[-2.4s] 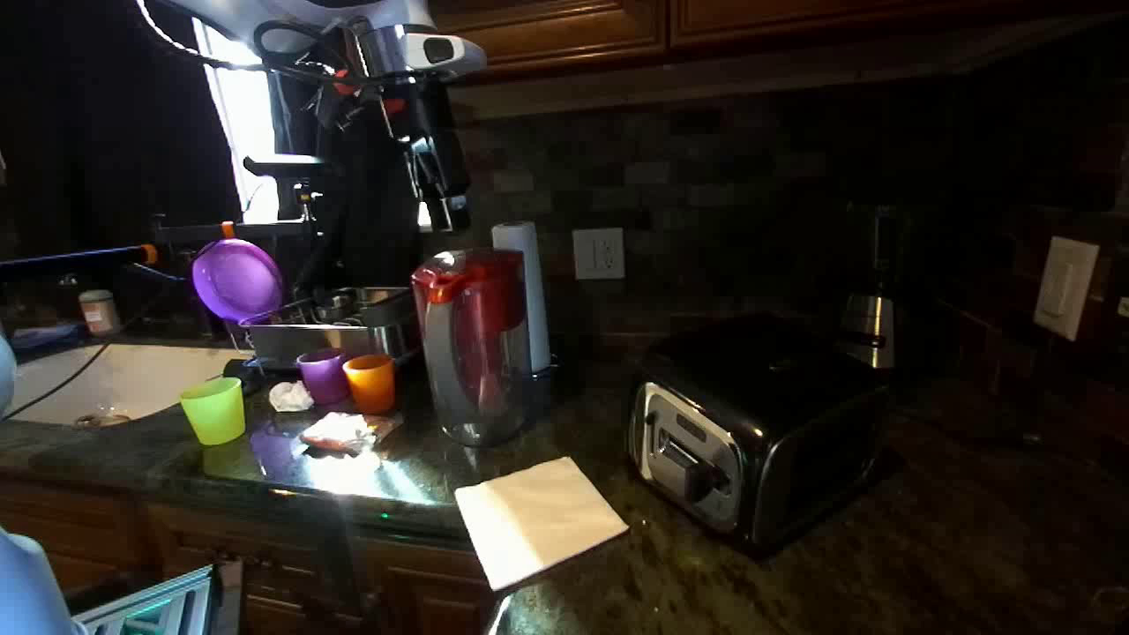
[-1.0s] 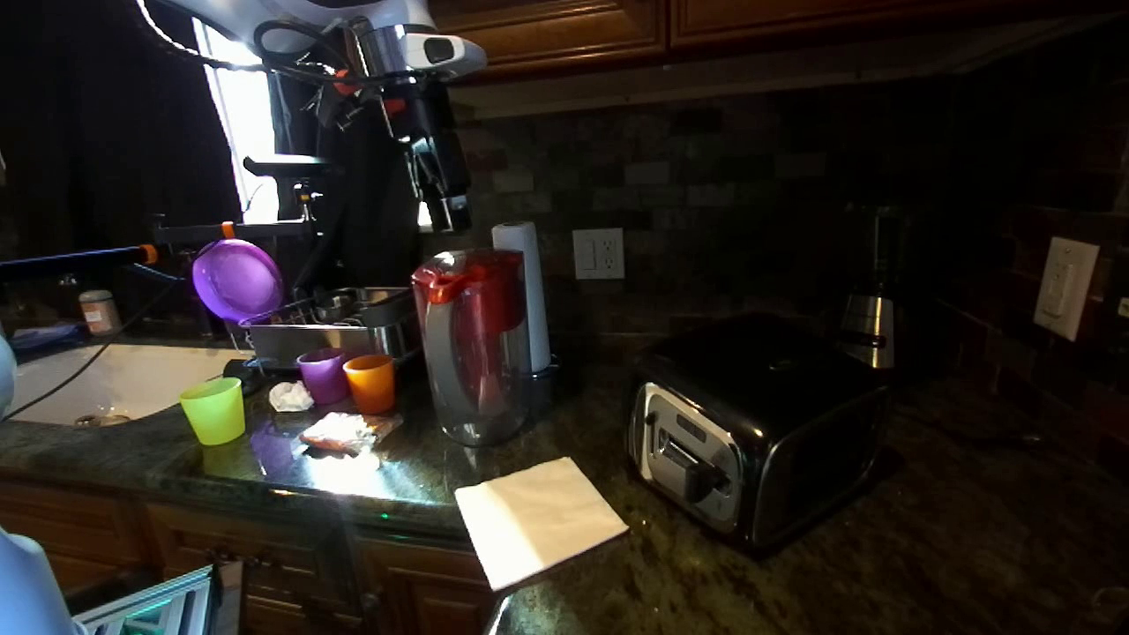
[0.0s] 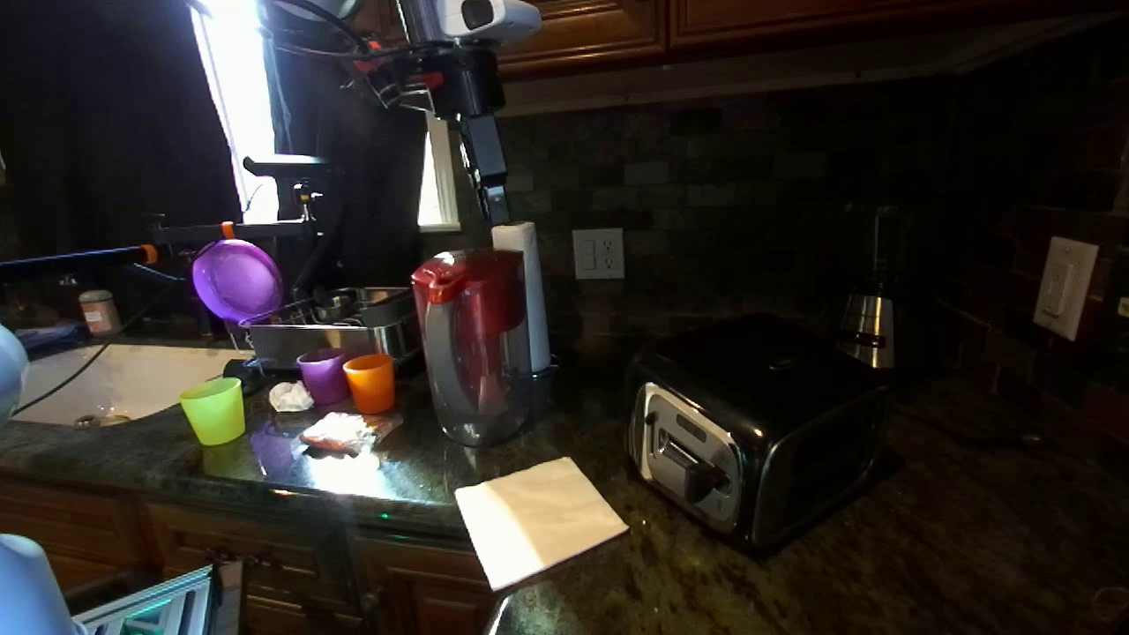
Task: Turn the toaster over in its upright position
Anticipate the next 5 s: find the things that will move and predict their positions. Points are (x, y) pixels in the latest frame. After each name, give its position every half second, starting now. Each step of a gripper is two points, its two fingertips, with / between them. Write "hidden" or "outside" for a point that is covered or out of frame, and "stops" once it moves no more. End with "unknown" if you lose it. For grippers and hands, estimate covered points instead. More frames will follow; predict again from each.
black two-finger gripper: (487, 217)/(499, 222) (503, 218)/(517, 227) (510, 226)/(550, 249) (519, 238)/(567, 265) (536, 245)/(593, 274) (601, 269)/(688, 307) (685, 306)/(782, 350) (702, 312)/(798, 361) (722, 338)/(809, 405) (739, 355)/(814, 439) (746, 355)/(812, 447)

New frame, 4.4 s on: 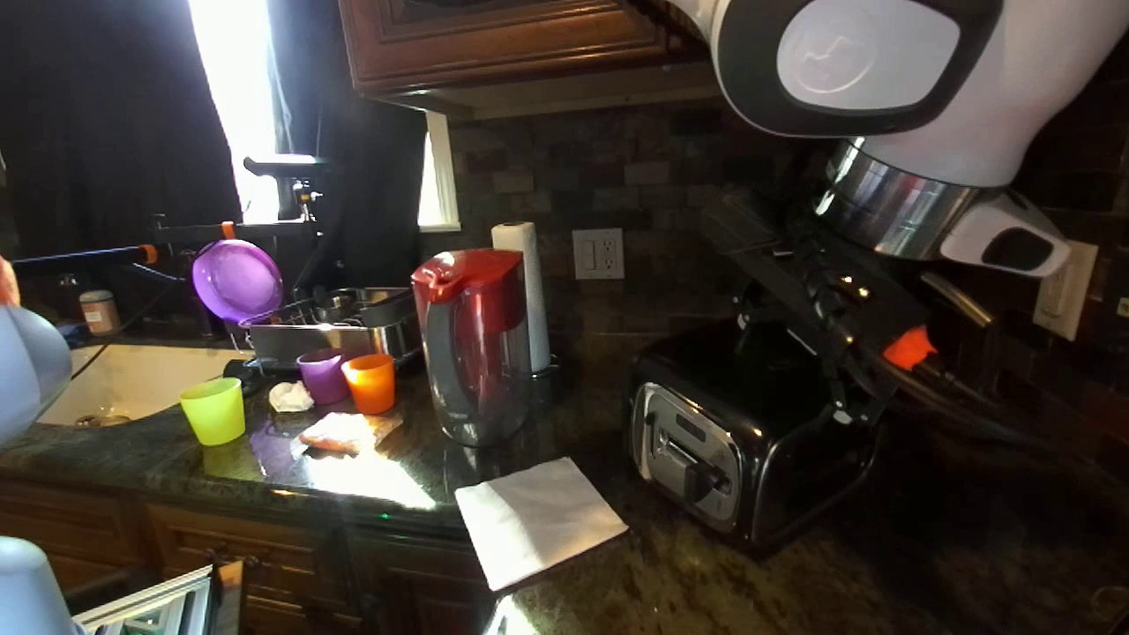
black and chrome toaster: (759, 429) (759, 429) (758, 428) (756, 426) (754, 421) (750, 412) (745, 406) (741, 399) (730, 394) (712, 391) (701, 389)
black two-finger gripper: (737, 355)/(815, 437) (745, 355)/(812, 445) (753, 355)/(810, 452) (760, 355)/(811, 456) (763, 351)/(808, 448) (766, 347)/(807, 435) (767, 340)/(811, 430) (769, 334)/(814, 424) (761, 327)/(804, 396) (742, 331)/(783, 387) (728, 334)/(773, 397)

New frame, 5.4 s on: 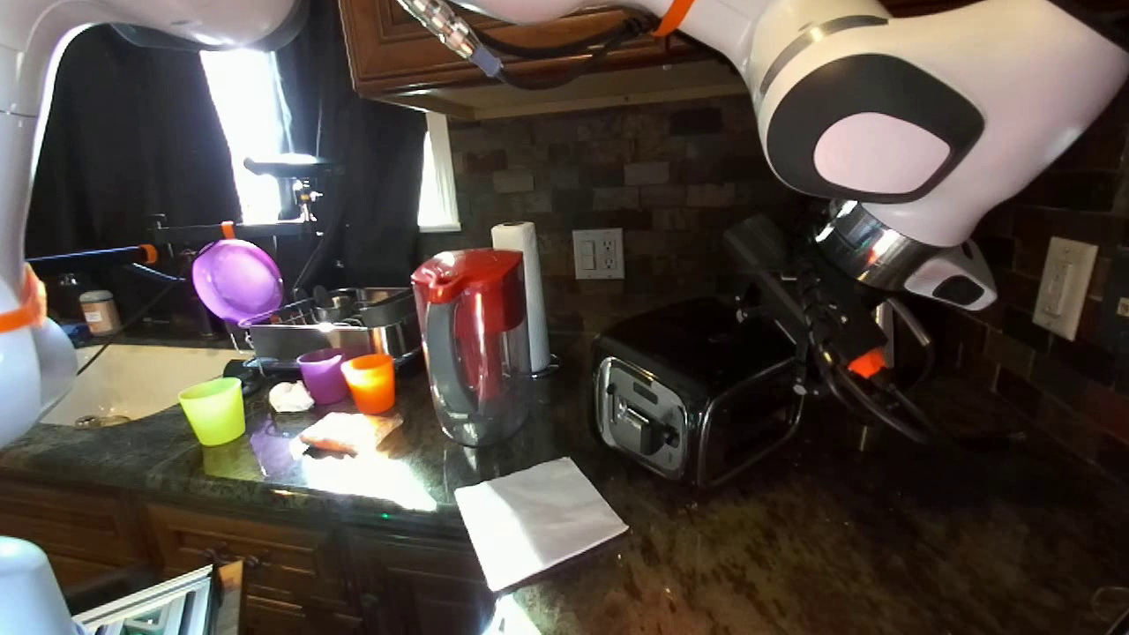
black and chrome toaster: (700, 388) (700, 388) (700, 388) (700, 388) (705, 385) (715, 379) (724, 373) (749, 375) (796, 392) (841, 416) (852, 435)
black two-finger gripper: (723, 333)/(774, 406) (704, 325)/(750, 416) (711, 317)/(752, 412) (711, 318)/(745, 412) (712, 316)/(743, 403) (718, 310)/(750, 385) (724, 304)/(758, 368) (736, 301)/(775, 343) (757, 313)/(804, 340) (776, 334)/(833, 346) (775, 353)/(839, 355)

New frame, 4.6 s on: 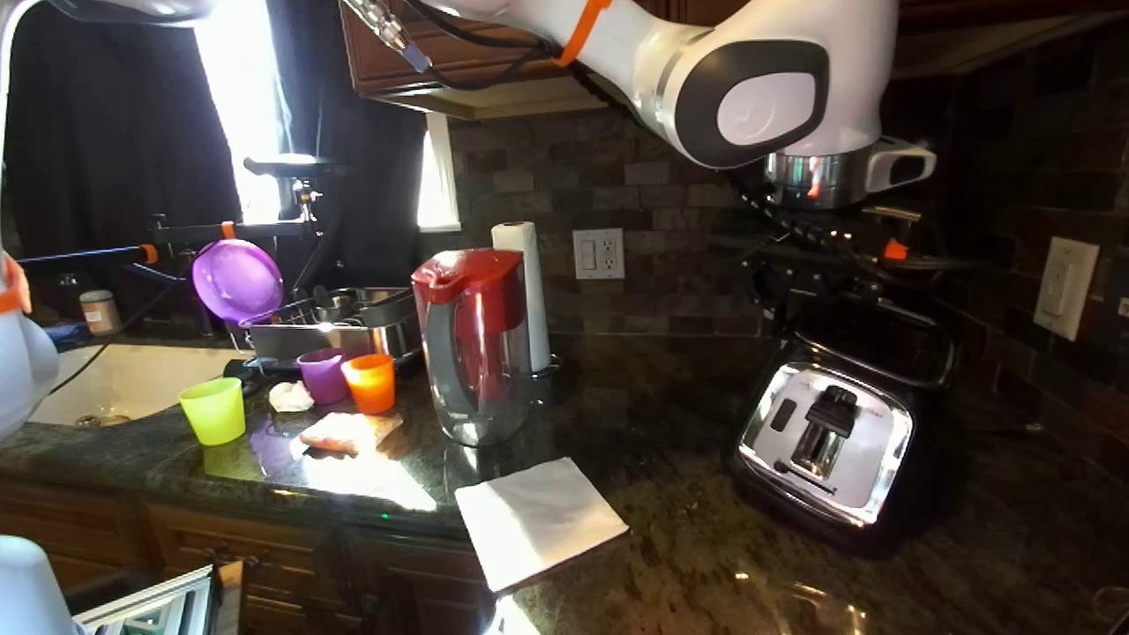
black and chrome toaster: (847, 422) (853, 438) (862, 446) stops
black two-finger gripper: (778, 339)/(836, 347) (775, 357)/(840, 357) (777, 366)/(847, 362) (773, 361)/(857, 360) (767, 345)/(867, 344) (761, 319)/(869, 313) (754, 287)/(868, 277) (742, 265)/(855, 258) (727, 262)/(835, 257) (715, 268)/(818, 263) (702, 274)/(800, 269)

